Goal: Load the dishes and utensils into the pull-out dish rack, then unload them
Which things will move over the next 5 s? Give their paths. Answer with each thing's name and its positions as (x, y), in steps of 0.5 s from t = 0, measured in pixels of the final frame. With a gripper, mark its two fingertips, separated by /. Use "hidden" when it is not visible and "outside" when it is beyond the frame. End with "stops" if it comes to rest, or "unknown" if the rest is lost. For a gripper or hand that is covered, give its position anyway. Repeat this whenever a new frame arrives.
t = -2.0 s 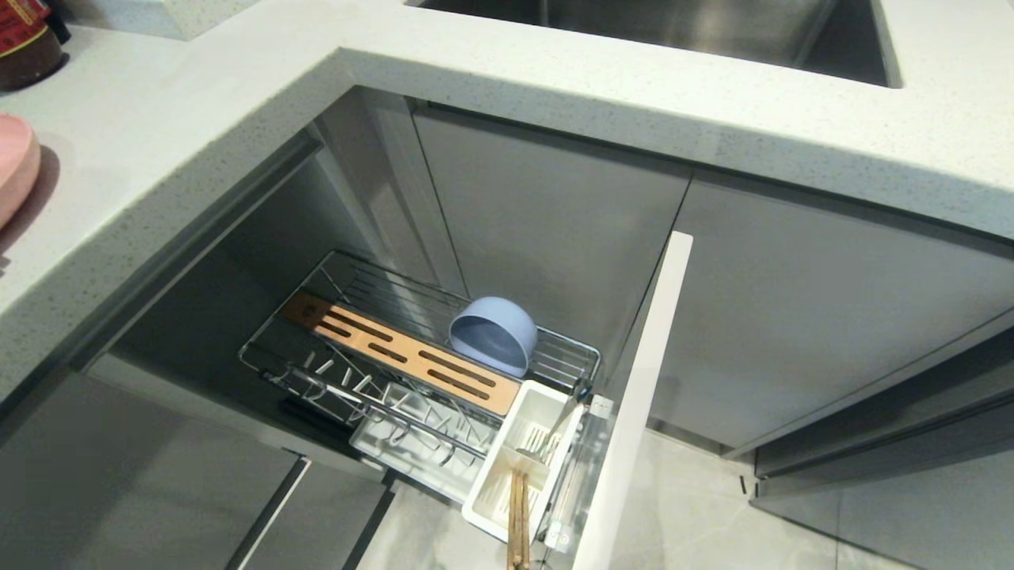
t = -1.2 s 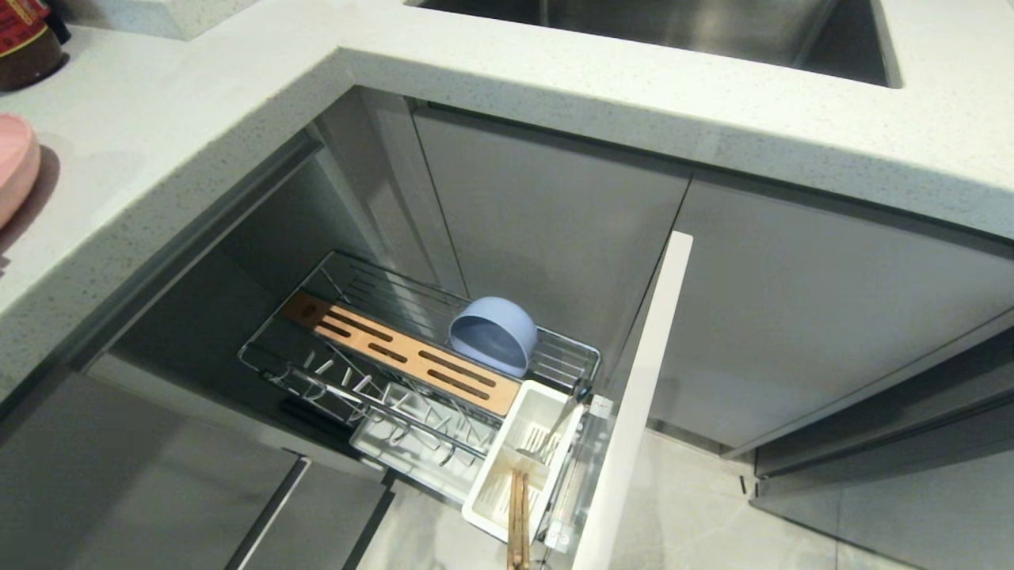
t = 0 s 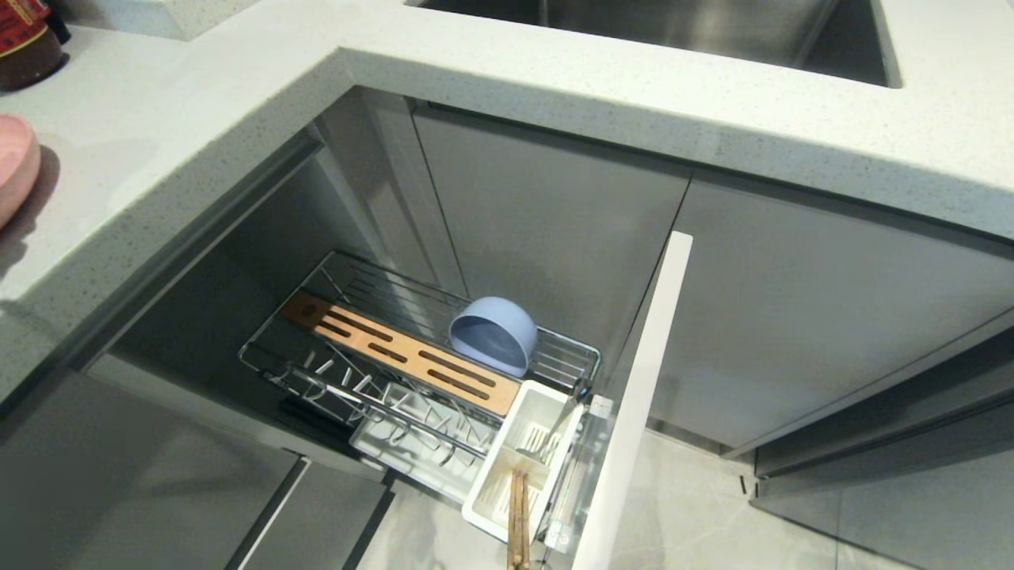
pair of wooden chopsticks: hidden hidden hidden hidden hidden hidden hidden hidden (220, 357) (269, 457) (309, 492)
robot's left gripper: outside outside/(6, 166) outside outside outside outside outside (155, 152)/(154, 143) (213, 433)/(216, 435) (280, 493)/(284, 498) (297, 523)/(301, 529)

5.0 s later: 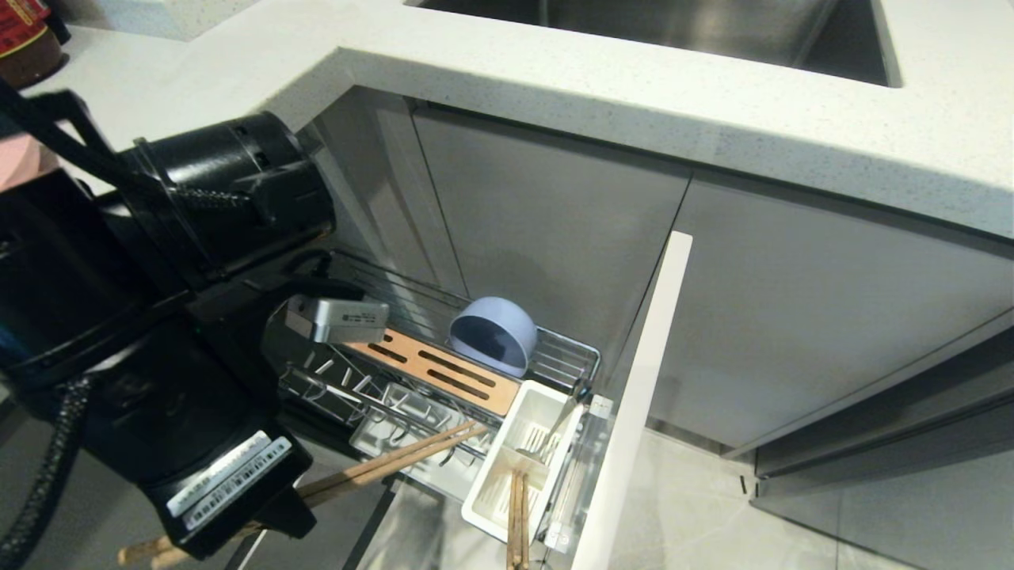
pair of wooden chopsticks: (309, 492) (335, 526) (367, 549) (410, 541) (443, 525) (454, 520) (463, 517) (472, 514) (476, 510) (477, 506) (479, 502)
robot's left gripper: (297, 523)/(301, 529) outside outside outside (421, 551)/(425, 555) (434, 547)/(438, 551) (449, 542)/(452, 545) (458, 541)/(461, 543) (440, 523)/(483, 561) (420, 500)/(484, 558) (362, 465)/(377, 478)

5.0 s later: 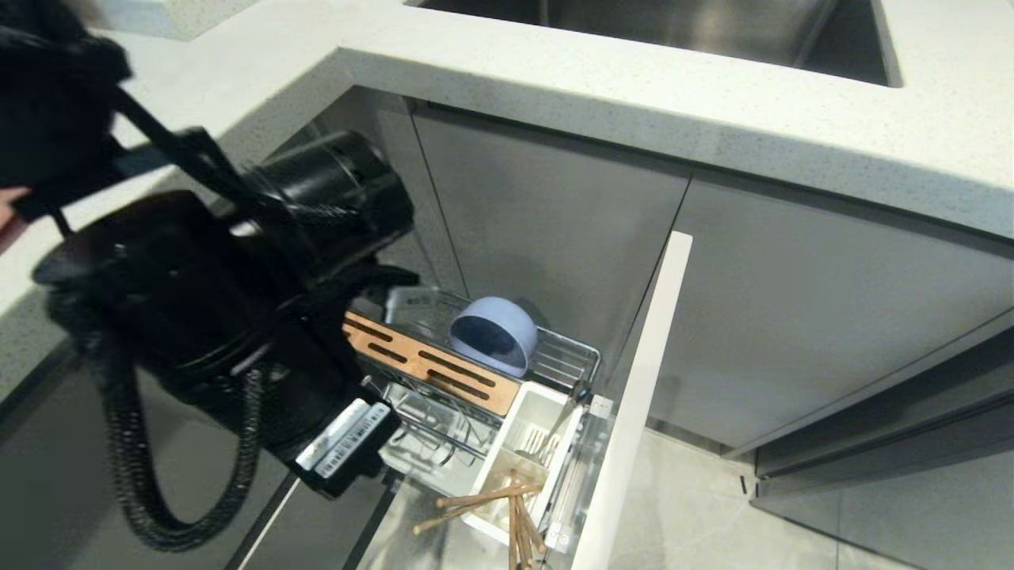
robot's left gripper: (362, 465)/(377, 478) (235, 298)/(237, 299) outside outside outside outside outside outside outside outside outside

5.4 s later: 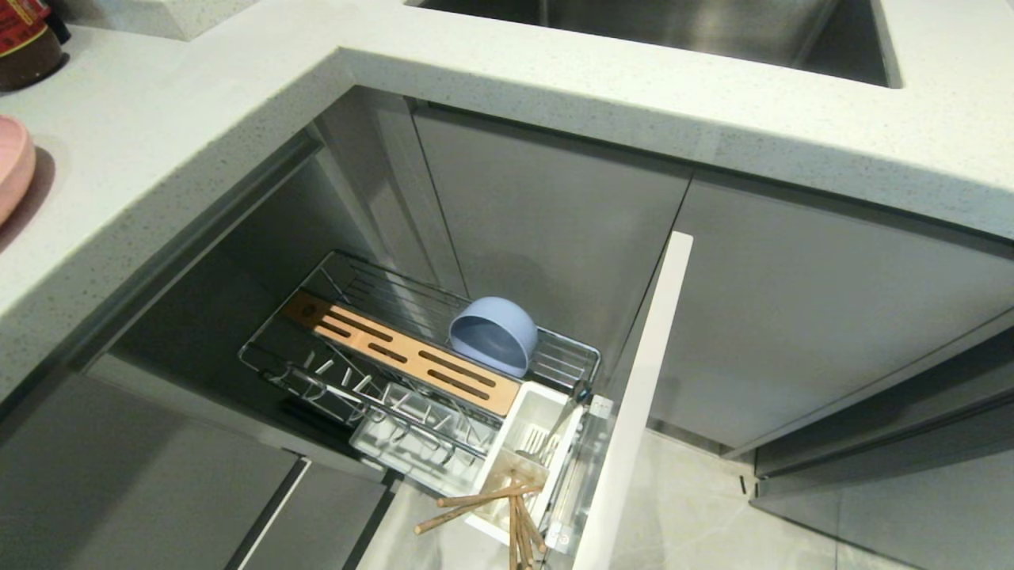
metal fork: hidden hidden hidden hidden hidden hidden (114, 222) (210, 336) (329, 406) (425, 450) (464, 452)
robot's left gripper: outside outside outside outside outside outside (171, 209)/(169, 206) (346, 342)/(347, 340) (421, 401)/(424, 399) (475, 462)/(478, 461) (504, 468)/(507, 467)

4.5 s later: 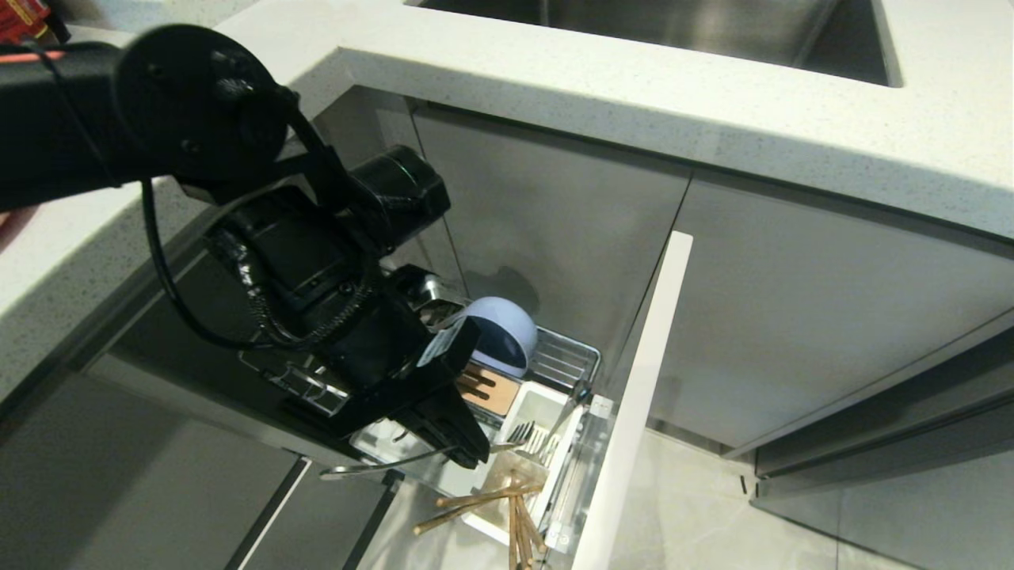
metal fork: (431, 453) (467, 452) (492, 447) (500, 443) (503, 444) (537, 451) stops
robot's left gripper: (478, 465)/(482, 464) (505, 468)/(508, 467) (518, 466)/(521, 465) (521, 458)/(524, 457) (521, 459)/(524, 458) (501, 464)/(544, 450) (485, 456)/(555, 432) (475, 409)/(510, 394) (390, 301)/(391, 300) outside outside

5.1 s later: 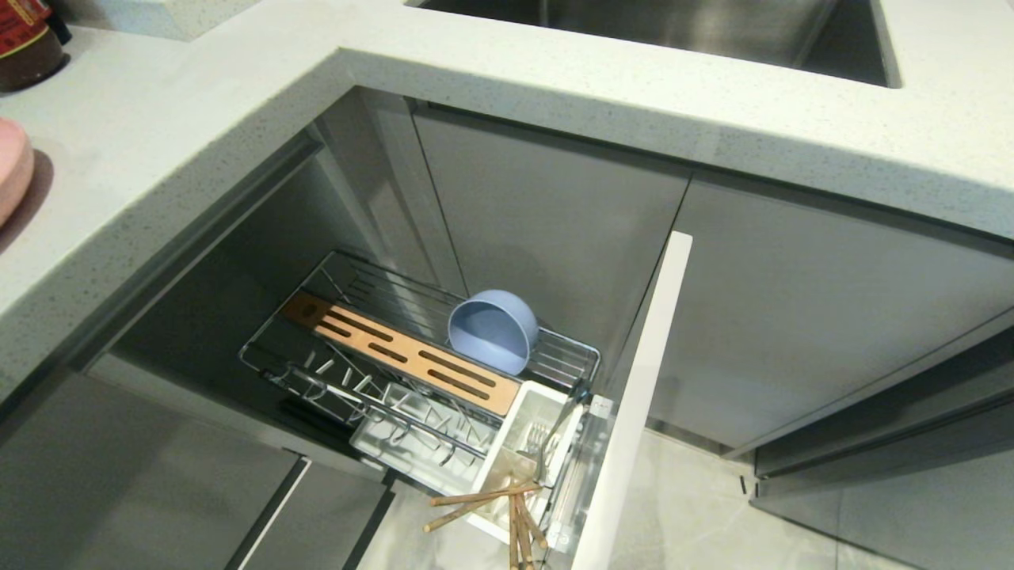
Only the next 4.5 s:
robot's left gripper: outside outside outside outside/(42, 162) outside/(75, 179) outside/(86, 184) outside/(48, 189) outside/(12, 190) outside outside

